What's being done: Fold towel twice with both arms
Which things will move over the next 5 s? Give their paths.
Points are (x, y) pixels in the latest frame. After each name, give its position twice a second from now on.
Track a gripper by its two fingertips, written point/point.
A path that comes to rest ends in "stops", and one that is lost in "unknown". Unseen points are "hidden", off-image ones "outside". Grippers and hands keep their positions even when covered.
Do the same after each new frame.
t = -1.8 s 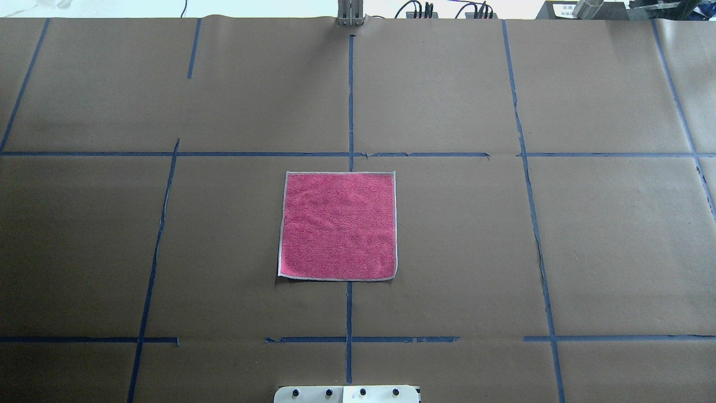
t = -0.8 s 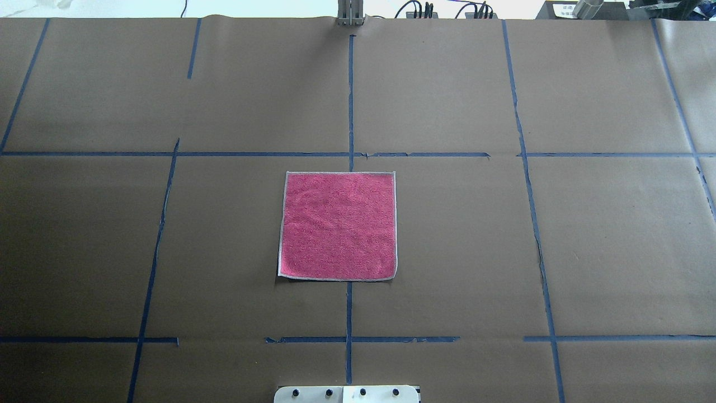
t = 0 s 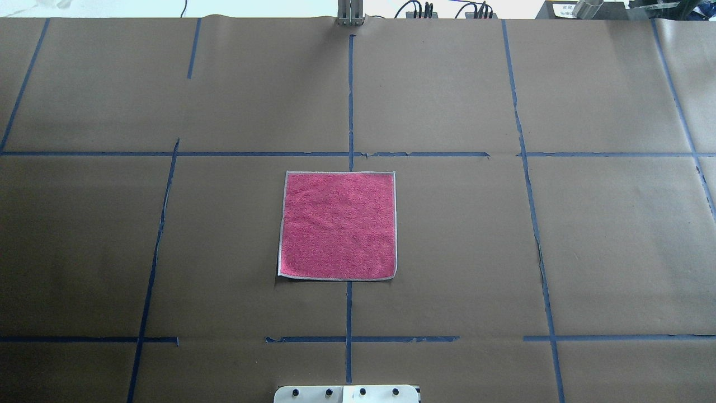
robot's left gripper: outside (84, 169)/(126, 158) (199, 211)/(239, 193) (260, 262)/(298, 243) (271, 280)/(302, 265) (269, 275)/(298, 262) (270, 274)/(293, 263) (281, 269)/(282, 268) (282, 265)/(282, 264) stops
robot's right gripper: outside (664, 133)/(704, 137) (564, 139)/(603, 150) (500, 173)/(539, 191) (481, 189)/(520, 208) (480, 189)/(519, 207) (481, 189)/(520, 208) (482, 189)/(521, 207) (481, 190)/(520, 209) (452, 210)/(491, 230) (392, 245)/(431, 269)

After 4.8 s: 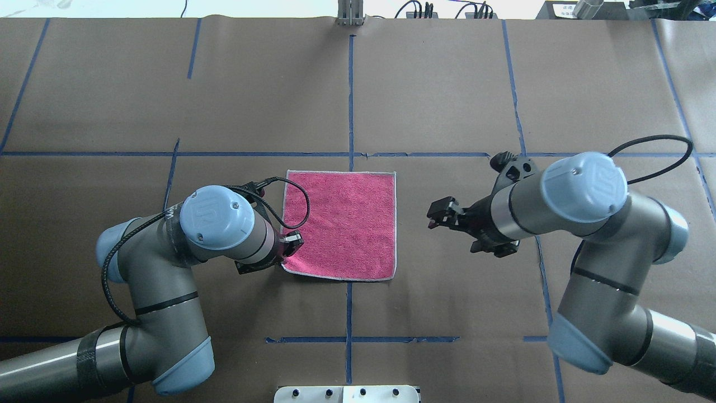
pink and grey towel: (340, 225) (340, 225) (340, 225) (340, 225) (340, 225) (340, 225) (340, 225) (340, 225) (340, 225) (339, 215) (338, 200)
robot's left gripper: (281, 262)/(282, 262) (283, 263)/(283, 263) (283, 263)/(284, 263) (284, 263)/(284, 263) (283, 263)/(283, 263) (282, 263)/(283, 263) (282, 264)/(282, 263) (281, 264)/(282, 263) (282, 263)/(283, 263) (281, 249)/(282, 249) (274, 220)/(275, 220)
robot's right gripper: (411, 236)/(450, 259) (376, 258)/(415, 281) (379, 259)/(416, 281) (374, 259)/(406, 278) (373, 258)/(401, 275) (380, 260)/(399, 271) (381, 264)/(400, 275) (382, 266)/(397, 275) (391, 268)/(391, 268) (394, 247)/(394, 247) (400, 222)/(400, 222)

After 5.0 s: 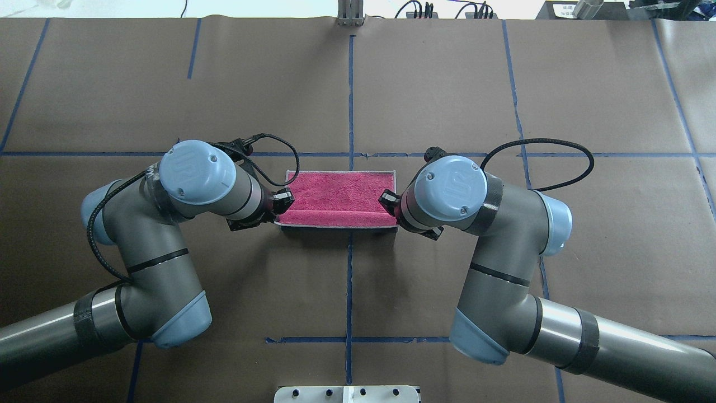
robot's left gripper: (274, 220)/(275, 220) (282, 200)/(283, 200) (286, 189)/(286, 188) (286, 185)/(286, 184) (272, 168)/(291, 156) (260, 162)/(294, 141) (272, 181)/(306, 158) (289, 210)/(313, 186) (286, 215)/(304, 196) (283, 215)/(298, 200) (291, 208)/(292, 207)
robot's right gripper: (400, 222)/(400, 222) (393, 196)/(393, 196) (395, 178)/(395, 179) (391, 168)/(392, 168) (390, 136)/(405, 149) (382, 121)/(412, 146) (392, 114)/(424, 139) (432, 104)/(466, 127) (448, 97)/(484, 120) stops

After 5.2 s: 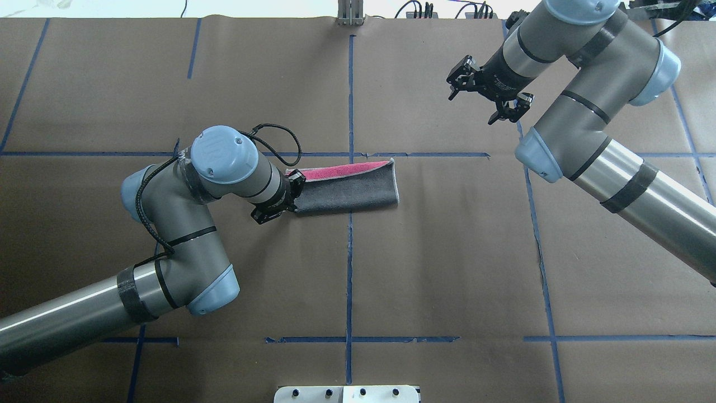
pink and grey towel: (342, 187) (360, 182) (376, 179) (382, 177) stops
robot's left gripper: (295, 205)/(296, 205) (327, 191)/(327, 191) (378, 172)/(379, 172) (400, 155)/(400, 155) (402, 151)/(406, 146) (396, 150)/(420, 124) (328, 157)/(363, 130) (186, 190)/(234, 174) (15, 191)/(71, 189) outside outside
robot's right gripper: (452, 100)/(488, 122) (458, 104)/(494, 125) (468, 110)/(504, 131) (489, 123)/(527, 140) (496, 127)/(534, 143) (500, 129)/(538, 144) (547, 133)/(587, 143) (655, 158)/(698, 156) outside outside outside

